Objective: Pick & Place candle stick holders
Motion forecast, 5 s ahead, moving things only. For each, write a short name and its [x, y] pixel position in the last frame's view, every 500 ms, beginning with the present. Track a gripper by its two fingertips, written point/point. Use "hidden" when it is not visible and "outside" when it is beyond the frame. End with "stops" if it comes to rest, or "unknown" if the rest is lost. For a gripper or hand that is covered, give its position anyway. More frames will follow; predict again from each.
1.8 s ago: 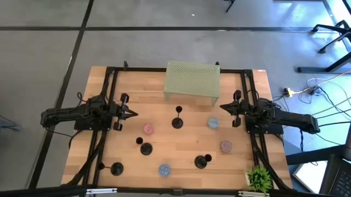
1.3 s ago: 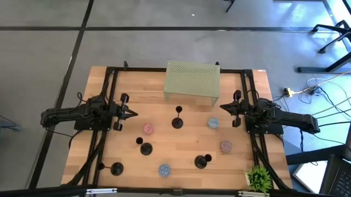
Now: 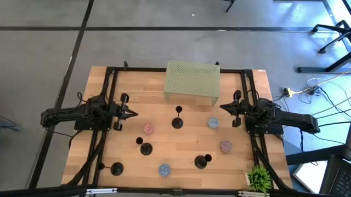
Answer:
robot's left gripper: [138, 115]/[138, 115] [138, 115]/[138, 115] [138, 115]/[138, 115] [138, 113]/[138, 113] [138, 111]/[138, 111] [138, 105]/[138, 106] [136, 98]/[136, 102] [136, 91]/[137, 97] stops
robot's right gripper: [220, 106]/[220, 106] [220, 106]/[220, 106] [220, 106]/[220, 106] [220, 106]/[220, 106] [223, 103]/[223, 103] [230, 95]/[230, 95] [219, 99]/[219, 96] [198, 105]/[197, 100] [181, 114]/[181, 107] [175, 115]/[174, 108] [175, 114]/[174, 110]

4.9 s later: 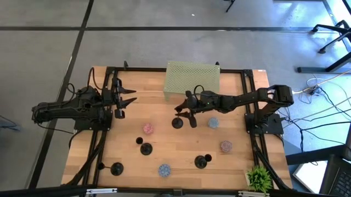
black candlestick holder: [178, 118] [188, 99] [198, 80] [208, 65] [211, 63] [215, 61] stops
robot's left gripper: [137, 92]/[137, 98] [138, 99]/[137, 105] stops
robot's right gripper: [175, 114]/[174, 109] [174, 106]/[174, 106] [196, 76]/[196, 76] [211, 56]/[211, 56] [218, 53]/[218, 53] [215, 55]/[218, 54] [213, 59]/[219, 55] [211, 84]/[215, 78] [218, 145]/[214, 138] [206, 157]/[202, 150] [203, 163]/[199, 157]

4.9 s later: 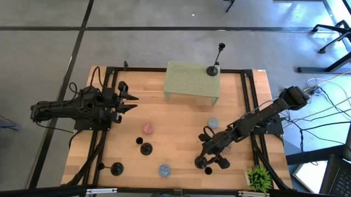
black candlestick holder: [203, 165] [203, 161] [203, 161] [202, 159] [189, 145] [206, 97] [216, 78] stops
robot's left gripper: [139, 99]/[138, 105] [137, 97]/[135, 103] [136, 96]/[135, 103] [136, 97]/[135, 103] [136, 97]/[135, 103] [135, 94]/[134, 100] stops
robot's right gripper: [204, 165]/[200, 158] [207, 161]/[204, 155] [204, 166]/[200, 159] [196, 158]/[195, 155] [186, 138]/[186, 138] [206, 89]/[206, 89] [214, 70]/[215, 69] [211, 66]/[211, 66] [211, 65]/[212, 65] [209, 67]/[211, 66] [209, 69]/[213, 67]

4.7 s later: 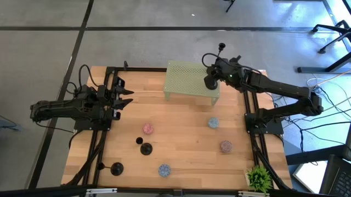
black candlestick holder: [144, 146] [144, 146] [144, 146] [144, 146] [144, 146] [144, 146] [144, 146] [145, 146] [152, 139] [170, 117] [187, 90]
robot's left gripper: [134, 93]/[133, 99] [135, 94]/[134, 100] [135, 94]/[134, 100] [136, 95]/[135, 101] [140, 102]/[138, 108] [141, 121]/[138, 126] [142, 135]/[139, 140] [146, 141]/[142, 145] [147, 139]/[146, 140] [166, 112]/[166, 114] [191, 77]/[191, 79]
robot's right gripper: [208, 68]/[212, 66] [212, 70]/[216, 67] [213, 69]/[219, 65] [215, 76]/[221, 69] [218, 97]/[222, 91] [210, 123]/[209, 115] [206, 133]/[203, 124] [203, 134]/[201, 125] [203, 133]/[201, 124] [205, 132]/[205, 124] [206, 131]/[206, 123]

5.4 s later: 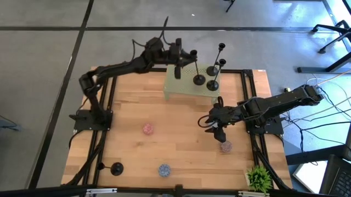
black candlestick holder: [197, 69] [199, 59] stops
robot's left gripper: [197, 57]/[197, 59] [199, 48]/[199, 49] [198, 47]/[198, 49] [198, 46]/[199, 48] [200, 49]/[200, 50] [200, 49]/[200, 51] [200, 50]/[200, 54] [200, 50]/[200, 55] [176, 57]/[175, 62] [139, 106]/[135, 111] [124, 135]/[120, 138]
robot's right gripper: [205, 131]/[206, 123] [205, 131]/[206, 123] [206, 131]/[206, 123] [206, 131]/[206, 123] [206, 131]/[206, 123] [206, 131]/[206, 123] [206, 131]/[206, 123] [205, 130]/[206, 122] [202, 127]/[202, 119] [199, 125]/[199, 116] [197, 125]/[197, 116]

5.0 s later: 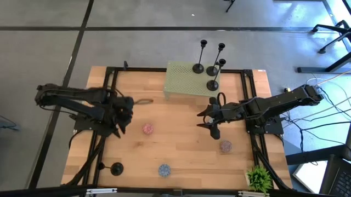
black candlestick holder: [111, 169] [111, 169] [111, 169] [109, 169] [110, 168] [111, 168] [118, 167] [128, 165] [150, 135] [174, 97] [190, 76]
robot's left gripper: [124, 135]/[120, 138] [115, 152]/[111, 155] [110, 163]/[106, 166] [111, 166]/[108, 168] [111, 165]/[108, 167] [113, 167]/[110, 168] [114, 171]/[111, 172] [124, 170]/[123, 170] [153, 134]/[153, 135] [172, 89]/[172, 90] [195, 73]/[195, 74]
robot's right gripper: [197, 125]/[197, 116] [197, 129]/[196, 120] [197, 132]/[195, 123] [194, 134]/[192, 124] [194, 135]/[191, 126] [194, 135]/[191, 126] [194, 135]/[191, 126] [194, 135]/[191, 125] [191, 129]/[189, 119] [193, 130]/[192, 120] [198, 130]/[197, 120]

